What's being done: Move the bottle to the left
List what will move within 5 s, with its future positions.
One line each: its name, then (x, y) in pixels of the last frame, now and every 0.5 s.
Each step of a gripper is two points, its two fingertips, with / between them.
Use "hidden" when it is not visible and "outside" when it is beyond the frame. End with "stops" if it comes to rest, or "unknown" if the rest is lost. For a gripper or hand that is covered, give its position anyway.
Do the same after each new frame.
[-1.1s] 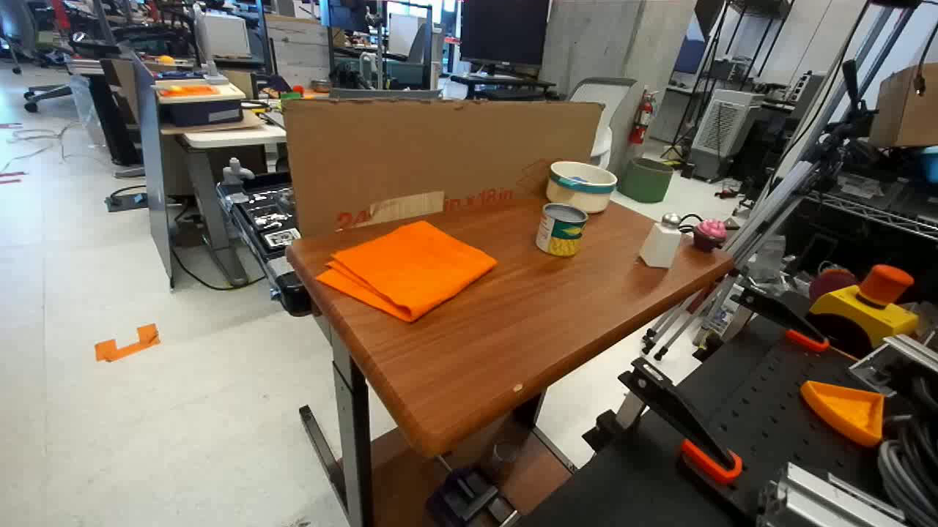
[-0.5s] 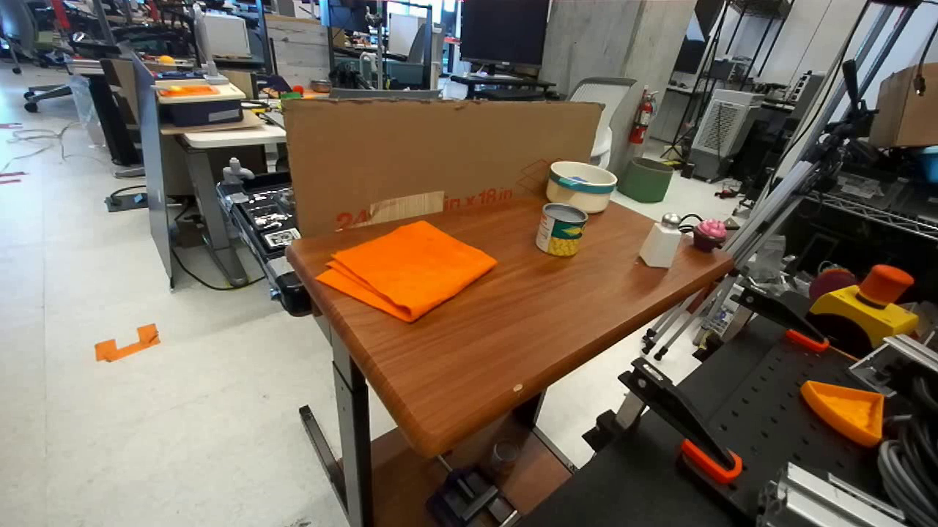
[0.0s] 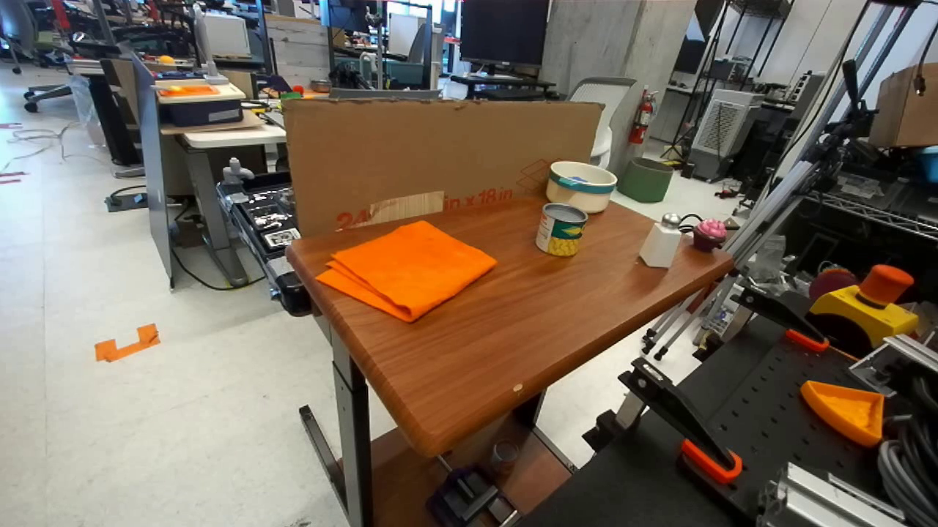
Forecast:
white shaker bottle with silver cap: (661, 243) (661, 243) (661, 243) (661, 243) (661, 243) (661, 243) (661, 243) (661, 242) (655, 236) (611, 240) (580, 275)
gripper: outside/(898, 2) outside (890, 14)/(827, 23) (765, 101)/(717, 103) (706, 163)/(654, 155) (687, 193)/(634, 188) (695, 226)/(640, 230) (691, 250)/(654, 257) (674, 243)/(653, 249) (626, 248)/(607, 259) (601, 287)/(582, 302)

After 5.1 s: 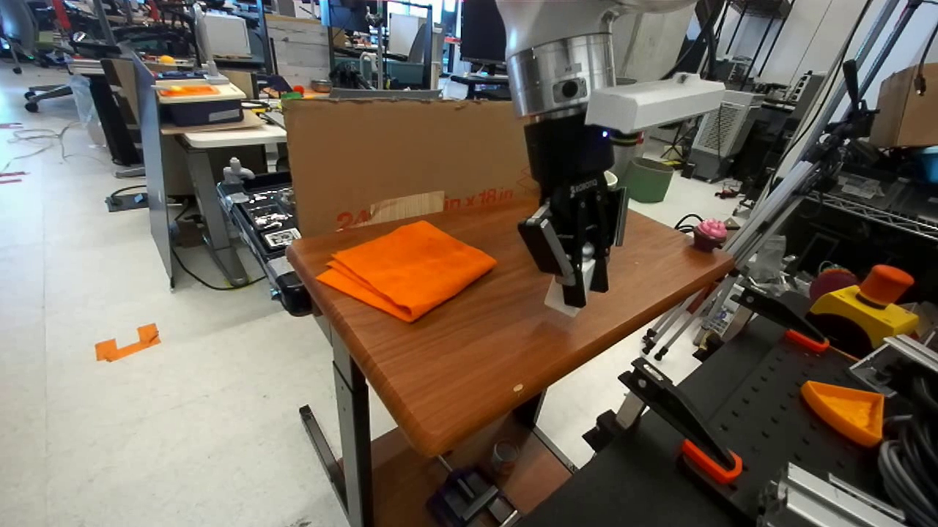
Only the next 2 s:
white shaker bottle with silver cap: (572, 284) (570, 276) (553, 284) stops
gripper: (596, 290)/(577, 303) (594, 284)/(574, 293) (600, 274)/(568, 286) (609, 261)/(556, 281) (582, 248)/(530, 265)

